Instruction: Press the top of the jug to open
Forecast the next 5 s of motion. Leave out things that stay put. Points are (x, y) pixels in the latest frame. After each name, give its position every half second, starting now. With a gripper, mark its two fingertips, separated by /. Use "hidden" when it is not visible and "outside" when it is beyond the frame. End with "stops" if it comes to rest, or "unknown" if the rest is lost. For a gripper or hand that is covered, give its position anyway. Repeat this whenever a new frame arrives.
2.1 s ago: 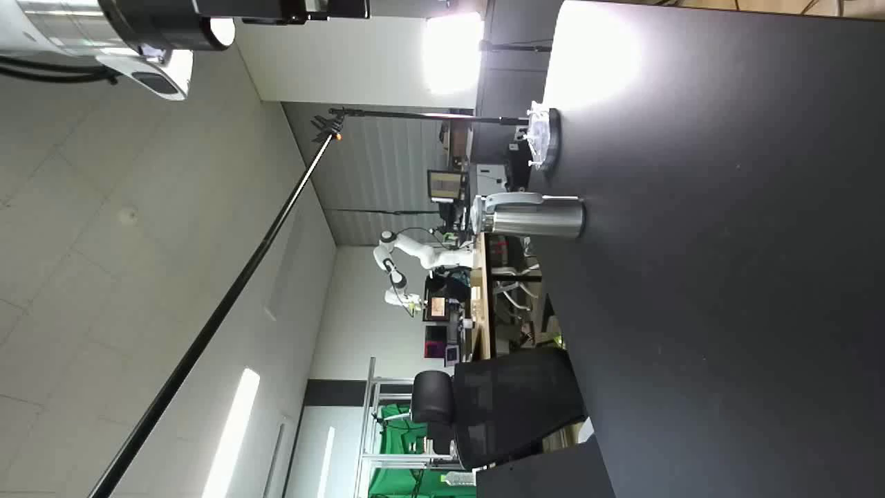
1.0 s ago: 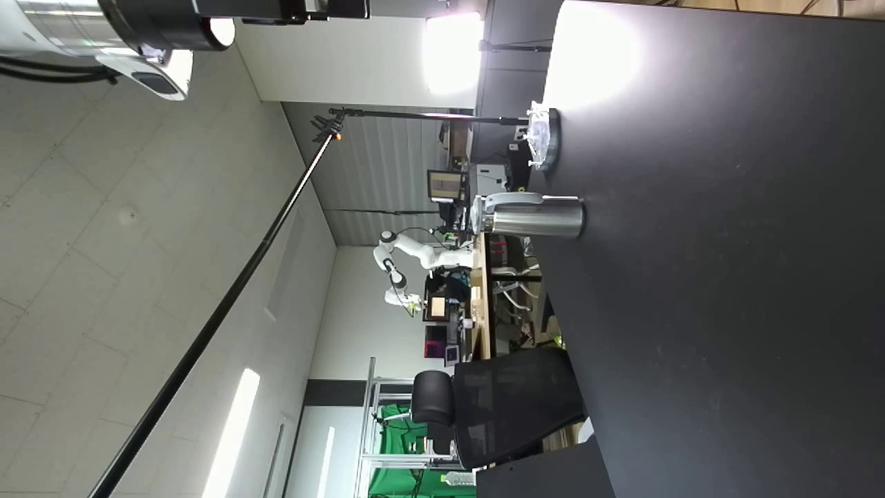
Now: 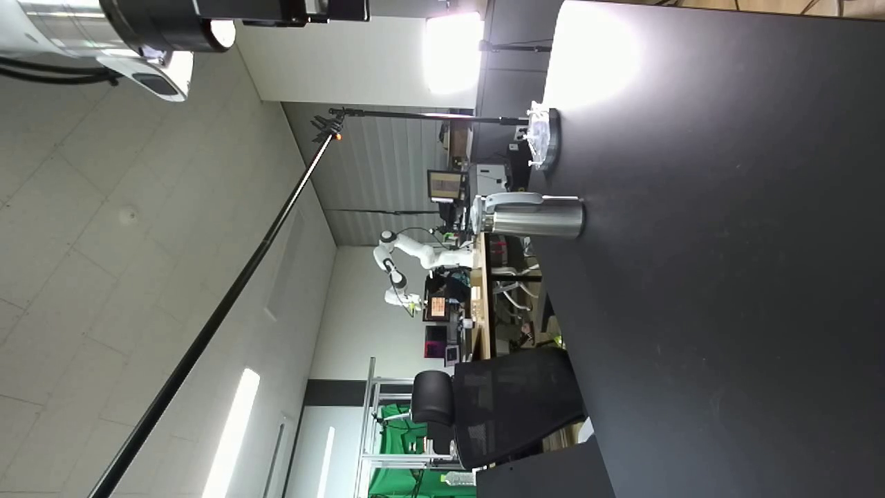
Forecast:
black robot gripper: (368, 6)/(368, 12) (373, 54)/(374, 66) (375, 101)/(376, 119) (373, 131)/(372, 151) (371, 151)/(366, 172) (371, 153)/(366, 173) (377, 162)/(374, 182) (384, 171)/(381, 191) (391, 180)/(389, 201) (405, 194)/(403, 208) (418, 208)/(417, 216)

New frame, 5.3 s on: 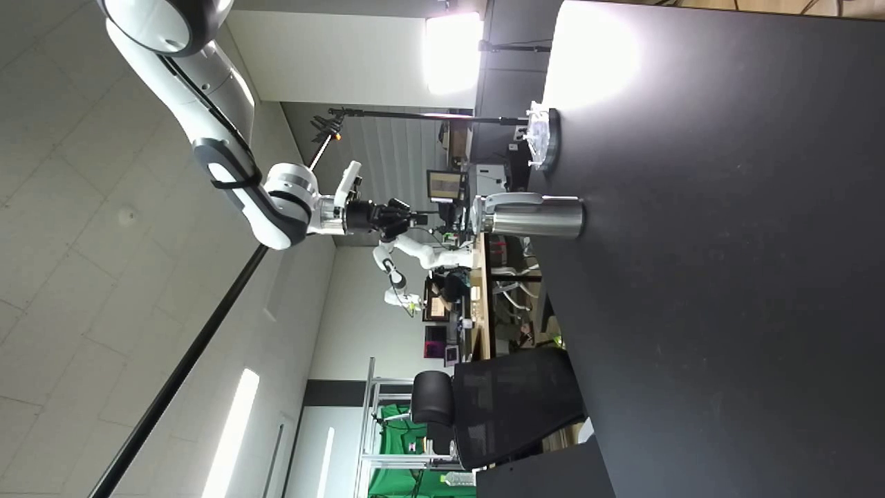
black robot gripper: (427, 217)/(426, 221) (436, 217)/(434, 221) (440, 217)/(438, 221) (440, 217)/(439, 221) (446, 216)/(445, 220) (453, 215)/(451, 219) (462, 217)/(461, 221) (467, 216)/(465, 220) (470, 215)/(468, 219) stops

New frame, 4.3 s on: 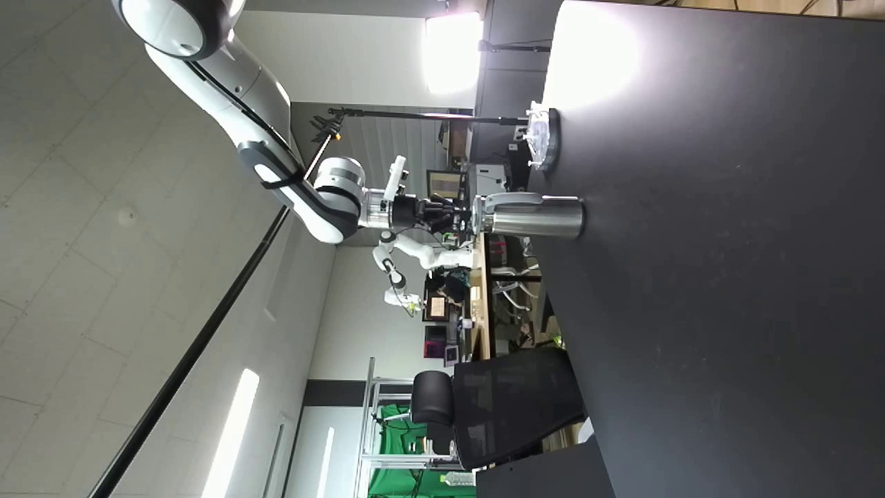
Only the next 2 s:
black robot gripper: (472, 214)/(470, 219) (472, 211)/(470, 215) (472, 208)/(470, 212) (454, 207)/(453, 213) (431, 201)/(430, 214)

